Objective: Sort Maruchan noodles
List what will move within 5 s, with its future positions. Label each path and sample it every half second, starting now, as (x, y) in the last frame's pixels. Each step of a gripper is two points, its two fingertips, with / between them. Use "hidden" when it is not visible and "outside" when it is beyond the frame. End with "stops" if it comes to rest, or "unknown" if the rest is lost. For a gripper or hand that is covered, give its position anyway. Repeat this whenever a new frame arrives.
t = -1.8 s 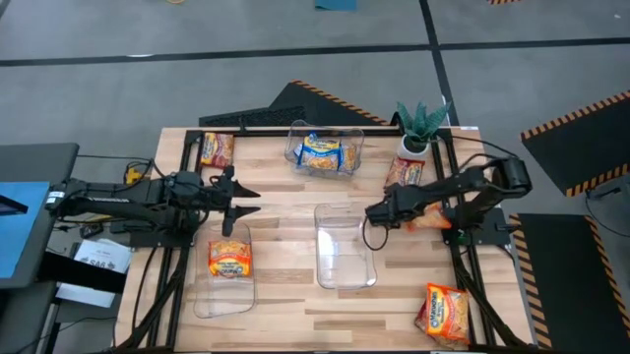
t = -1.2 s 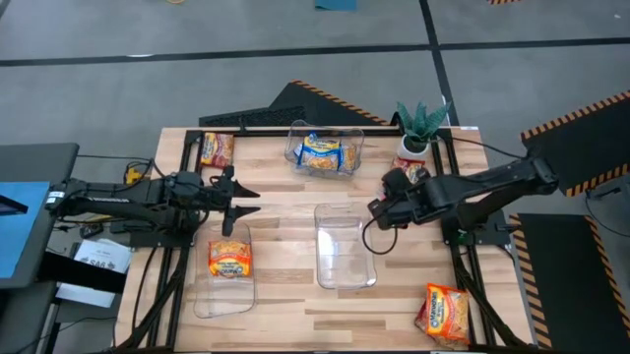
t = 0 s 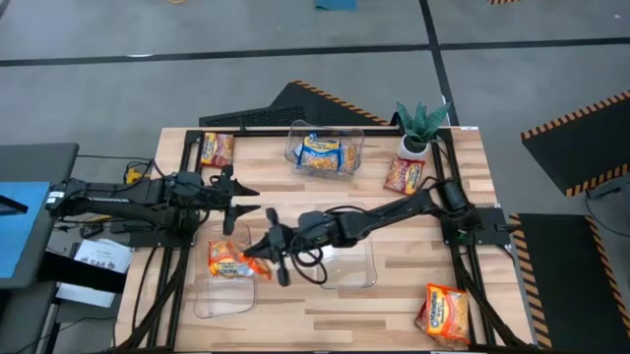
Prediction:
orange noodle packet: (250, 262) (234, 268) (232, 269) (226, 288) stops
robot's right gripper: (243, 253)/(243, 252) (226, 262)/(226, 261) (227, 263)/(226, 257) (264, 266)/(262, 250) (357, 239)/(362, 225) (427, 270)/(442, 265) (434, 291)/(448, 284) (439, 300)/(453, 293) (431, 299)/(446, 294) (433, 296)/(448, 291) (441, 294)/(441, 294)

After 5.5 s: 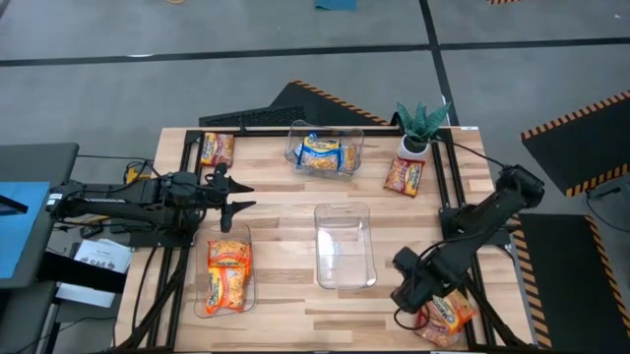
orange noodle packet: (450, 307) (450, 307) (450, 307) (451, 307) (451, 306) (431, 298) (387, 244) (343, 215) (304, 209) (275, 227) (242, 256)
robot's right gripper: (415, 283)/(415, 283) (417, 285)/(421, 282) (431, 302)/(444, 293) (435, 309)/(449, 300) (438, 305)/(445, 301) (428, 294)/(429, 294) (388, 248)/(388, 248) (349, 220)/(349, 220) (311, 214)/(311, 214) (285, 232)/(285, 232) (253, 258)/(252, 258)

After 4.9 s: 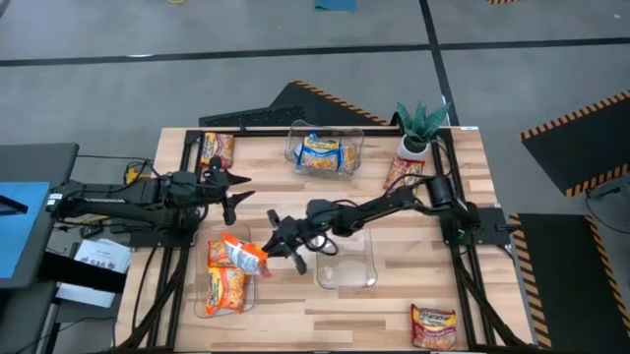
orange noodle packet: (245, 255) (230, 261) (222, 265) stops
dark red noodle packet: (218, 149) (218, 149) (218, 149) (218, 149) (218, 149) (218, 149) (218, 149) (218, 149) (218, 149) (217, 146) (230, 155)
robot's left gripper: (252, 179)/(255, 190) (252, 179)/(255, 190) (252, 179)/(255, 190) (251, 181)/(254, 192) (253, 181)/(256, 191) (241, 161)/(248, 169) (228, 155)/(236, 160) (219, 153)/(228, 158) (221, 155)/(229, 159) (222, 157)/(224, 158) (238, 155)/(238, 155)
robot's right gripper: (257, 256)/(257, 255) (247, 260)/(246, 257) (250, 269)/(245, 253) (289, 239)/(290, 222) (325, 208)/(330, 192) (331, 199)/(336, 185) stops

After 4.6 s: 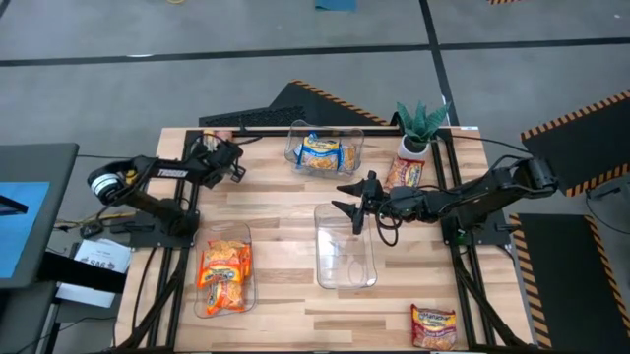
dark red noodle packet: (217, 146) (233, 157) (237, 159) (237, 158) (238, 150) (242, 154) (250, 179) (258, 204) stops
robot's left gripper: (223, 158)/(224, 158) (241, 154)/(241, 154) (240, 160)/(240, 160) (242, 159)/(248, 165) (240, 159)/(247, 165) (251, 166)/(251, 166) (252, 164)/(252, 164) (271, 189)/(271, 189) (266, 176)/(268, 180) (263, 184)/(268, 192) (265, 190)/(269, 198)

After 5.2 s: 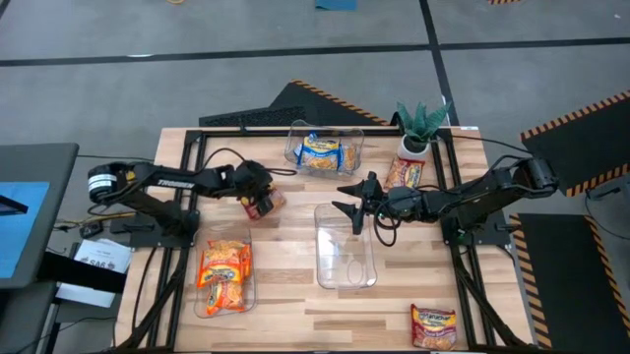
dark red noodle packet: (262, 202) (261, 195) (264, 193) (266, 193) (275, 188) (285, 184) (279, 184) (273, 200) (273, 223) (272, 221) (283, 223)
robot's left gripper: (266, 190)/(268, 194) (267, 181)/(267, 181) (266, 175)/(266, 175) (270, 183)/(272, 186) (263, 180)/(269, 189) (280, 182)/(285, 190) (266, 189)/(266, 189) (275, 190)/(275, 190) (292, 207)/(292, 207) (283, 202)/(284, 207) (278, 216)/(279, 226)

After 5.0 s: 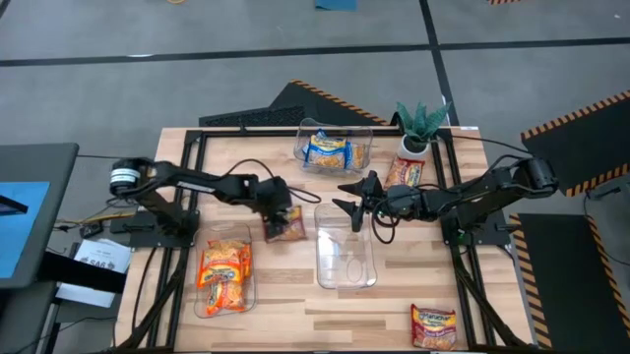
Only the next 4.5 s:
dark red noodle packet: (283, 223) (277, 221) (277, 203) (293, 221) (293, 215) (293, 215) (293, 215) (293, 211) (306, 211) (334, 236)
robot's left gripper: (278, 216)/(279, 226) (276, 215)/(276, 215) (277, 197)/(277, 197) (303, 207)/(303, 207) (284, 207)/(284, 207) (262, 206)/(262, 206) (247, 202)/(247, 202) stops
robot's right gripper: (332, 200)/(338, 187) (332, 200)/(338, 187) (332, 200)/(338, 187) (332, 200)/(338, 187) (321, 195)/(328, 183) (292, 206)/(299, 195) (288, 217)/(296, 206) (296, 212)/(296, 211) (294, 190)/(294, 190) (342, 230)/(342, 230)

